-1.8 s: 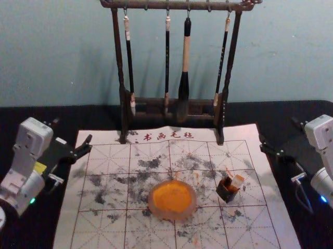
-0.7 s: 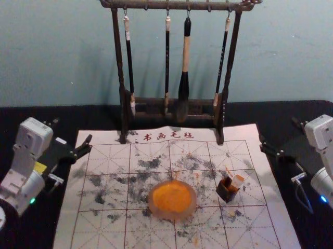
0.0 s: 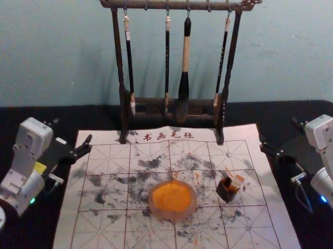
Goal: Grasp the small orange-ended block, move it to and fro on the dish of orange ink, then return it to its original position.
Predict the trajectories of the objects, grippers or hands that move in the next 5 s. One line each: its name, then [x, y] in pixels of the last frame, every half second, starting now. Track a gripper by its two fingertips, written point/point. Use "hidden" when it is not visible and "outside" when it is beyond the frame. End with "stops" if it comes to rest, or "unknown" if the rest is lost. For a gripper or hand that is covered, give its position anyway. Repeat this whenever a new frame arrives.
robot's right gripper: [262, 135]/[292, 119] [261, 134]/[291, 118] [258, 134]/[288, 115] [252, 170]/[277, 144] [240, 191]/[261, 164] [237, 187]/[256, 164] [232, 187]/[251, 166] [230, 188]/[248, 167] [230, 188]/[248, 167] [232, 184]/[245, 170] [238, 179]/[242, 175]

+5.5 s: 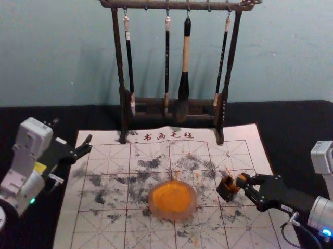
small orange ink stick: [236, 186] [235, 184] [234, 182] [235, 177] [235, 167] [218, 166] [201, 176] [189, 190] [182, 197] [177, 196] [174, 195]
robot's right gripper: [239, 179]/[242, 176] [239, 178]/[241, 176] [236, 176]/[238, 173] [239, 172]/[242, 169] [242, 156]/[244, 153] [220, 159]/[222, 156] [202, 171]/[204, 167] [190, 188]/[192, 184] [181, 192]/[183, 188] [175, 190]/[176, 186] [173, 185]/[175, 181]

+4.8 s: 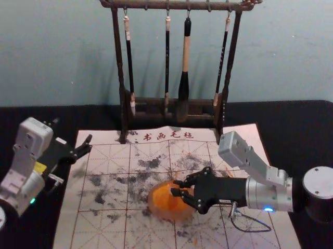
small orange ink stick: [174, 195] [175, 196] [176, 197] [176, 198] [171, 193] [174, 186] [179, 188] [177, 195] [175, 193] [178, 186] [180, 188]
robot's right gripper: [173, 188]/[174, 184] [176, 181]/[178, 177] [182, 182]/[183, 178] [175, 191]/[176, 187] [169, 188]/[170, 184] [172, 178]/[174, 174] [182, 180]/[183, 176] [180, 192]/[181, 187] [173, 187]/[174, 183] [177, 177]/[179, 173] [186, 183]/[188, 179]

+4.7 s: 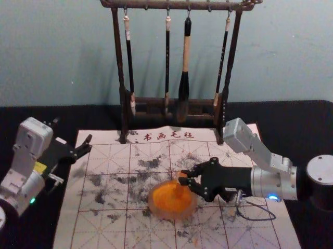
small orange ink stick: [181, 184] [180, 191] [180, 198] [177, 193] [181, 188] [184, 187] [186, 186] [202, 176] [224, 171] [236, 174] [238, 175]
robot's right gripper: [181, 178]/[182, 174] [187, 186]/[188, 182] [180, 192]/[181, 188] [176, 186]/[178, 182] [180, 180]/[181, 176] [185, 181]/[186, 177] [184, 181]/[186, 177] [202, 168]/[204, 164] [227, 165]/[229, 161] [239, 168]/[240, 164] [240, 168]/[242, 165]

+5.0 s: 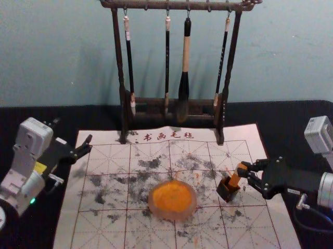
small orange ink stick: [238, 175] [235, 178] [232, 181] [229, 185] stops
robot's right gripper: [240, 168]/[242, 165] [237, 171]/[239, 167] [232, 175]/[234, 172] [230, 179]/[231, 176] [229, 180]/[231, 177] [230, 180]/[231, 177] [227, 185]/[232, 175] [223, 190]/[234, 168] [223, 187]/[237, 160] [247, 134]/[275, 114] [266, 152]/[298, 138]

